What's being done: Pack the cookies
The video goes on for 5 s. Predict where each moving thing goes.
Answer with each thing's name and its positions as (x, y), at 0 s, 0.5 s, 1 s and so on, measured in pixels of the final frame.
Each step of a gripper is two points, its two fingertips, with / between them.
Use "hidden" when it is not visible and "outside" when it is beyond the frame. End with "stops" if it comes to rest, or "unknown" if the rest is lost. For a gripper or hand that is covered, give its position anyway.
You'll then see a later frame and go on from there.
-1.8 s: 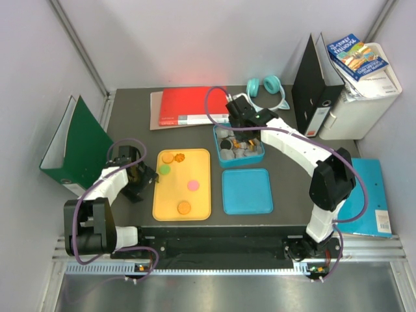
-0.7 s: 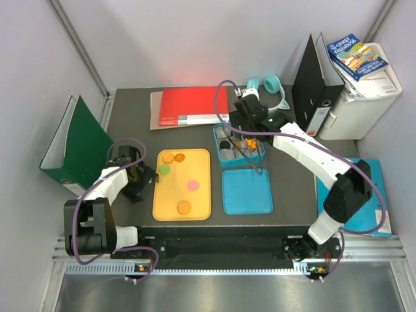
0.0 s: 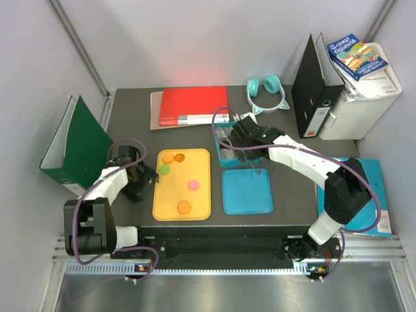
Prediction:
metal tongs: (251, 154) (249, 154) (248, 154) (252, 147) (274, 154) (288, 168) (294, 176) stops
robot's left gripper: (142, 199)/(157, 183) (143, 199)/(157, 182) (143, 199)/(157, 182) (143, 199)/(157, 182) (143, 199)/(158, 182) (145, 198)/(159, 181) (147, 196)/(162, 180) (193, 181)/(212, 177) (211, 183)/(226, 182) (221, 182)/(227, 182) (222, 181)/(222, 181)
robot's right gripper: (244, 158)/(264, 150) (240, 160)/(259, 153) (245, 161)/(255, 158) (249, 154)/(260, 151) (272, 151)/(282, 150) (289, 177)/(304, 179) (281, 171)/(305, 177) (253, 172)/(275, 171) (258, 171)/(280, 171) stops

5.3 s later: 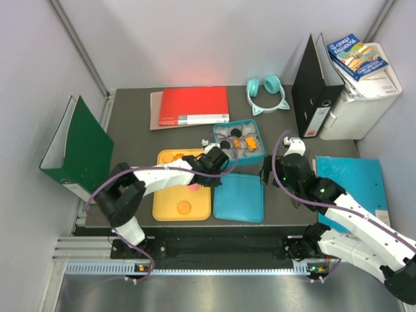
blue square tin lid: (239, 198) (245, 185) (239, 159) (243, 154) (240, 153) (252, 146) (250, 140) (242, 141) (236, 143) stops
robot's left gripper: (216, 184)/(216, 184) (220, 169)/(220, 169) (213, 149)/(213, 149) (218, 143)/(218, 143) (216, 140)/(216, 140) (190, 139)/(205, 129) (184, 142)/(199, 129) (198, 134)/(211, 123) (207, 126)/(214, 115) (221, 136)/(229, 129) (224, 138)/(225, 137)
robot's right gripper: (261, 172)/(283, 172) (264, 156)/(286, 157) (266, 160)/(287, 160) (249, 156)/(270, 154) (247, 153)/(254, 152) (255, 151)/(263, 149) (247, 146)/(254, 140) (242, 147)/(245, 143) (239, 150)/(241, 145) (236, 152)/(238, 147) (235, 155)/(236, 150)

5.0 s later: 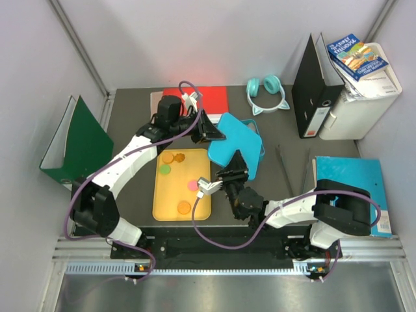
blue square tin lid: (235, 146) (235, 148) (223, 122) (209, 103) (206, 108) (205, 111) (211, 117) (219, 126) (221, 137) (224, 139) (224, 136)
robot's left gripper: (224, 138)/(225, 137) (223, 139)/(225, 139) (214, 116)/(215, 114) (199, 92)/(199, 91) (194, 104)/(195, 103) (193, 103)/(193, 101) (197, 116)/(198, 114) (206, 121)/(206, 120) (206, 134)/(206, 133) (209, 138)/(210, 136) (208, 136)/(209, 135)
robot's right gripper: (235, 155)/(236, 150) (234, 156)/(237, 148) (232, 162)/(233, 152) (256, 152)/(262, 146) (275, 120)/(296, 119) (301, 51)/(332, 60) (248, 130)/(264, 133) (252, 126)/(262, 131) stops

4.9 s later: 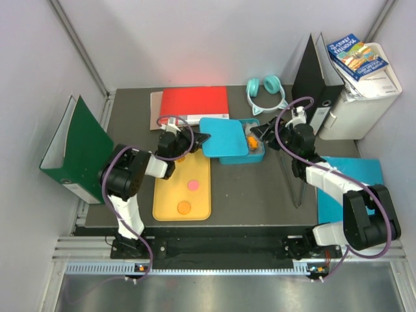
blue square tin lid: (224, 137) (227, 127) (226, 121) (225, 123) (228, 133) (226, 137) (226, 138) (228, 136) (230, 133) (232, 133) (234, 133)
robot's left gripper: (208, 136)/(209, 135) (214, 126)/(214, 125) (213, 118)/(214, 117) (212, 117)/(212, 116) (215, 127)/(215, 126) (214, 133)/(215, 130) (212, 137)/(214, 132) (217, 131)/(217, 129) (216, 129)/(216, 128) (219, 132)/(220, 127) (210, 137)/(218, 129)

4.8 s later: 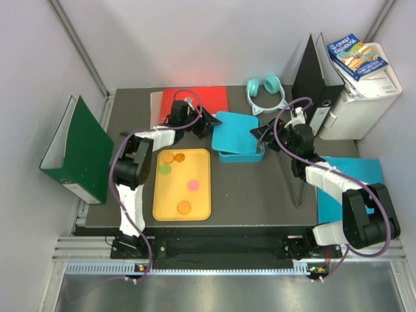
robot's left gripper: (214, 131)/(221, 123) (201, 140)/(212, 133) (201, 139)/(211, 133) (213, 143)/(223, 138) (212, 134)/(223, 128) (203, 127)/(208, 125) (203, 133)/(205, 132) (208, 138)/(210, 137) (216, 139)/(217, 138) (216, 136)/(219, 135) (212, 136)/(216, 134)
robot's right gripper: (252, 131)/(262, 136) (252, 133)/(263, 139) (252, 133)/(263, 139) (252, 133)/(263, 139) (252, 133)/(263, 139) (268, 137)/(271, 139) (275, 148)/(275, 148) (268, 149)/(268, 149) (264, 146)/(264, 146) (264, 147)/(264, 147) (271, 144)/(271, 144)

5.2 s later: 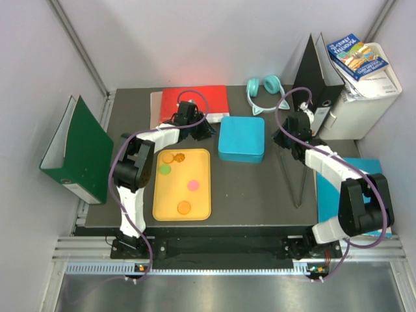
robot's left gripper: (211, 135)/(216, 132) (211, 136)/(216, 133) (212, 137)/(216, 133) (210, 131)/(215, 128) (210, 131)/(215, 128) (211, 129)/(216, 126) (221, 135)/(225, 132) (221, 135)/(226, 132) (223, 133)/(228, 130) (213, 125)/(218, 122) (213, 137)/(217, 134)
robot's right gripper: (272, 136)/(272, 136) (247, 133)/(248, 134) (251, 138)/(252, 138) (247, 126)/(248, 127) (249, 136)/(250, 137) (252, 131)/(253, 133) (253, 136)/(255, 138) (252, 132)/(256, 137) (253, 128)/(260, 135) (255, 133)/(260, 139) (257, 132)/(262, 138)

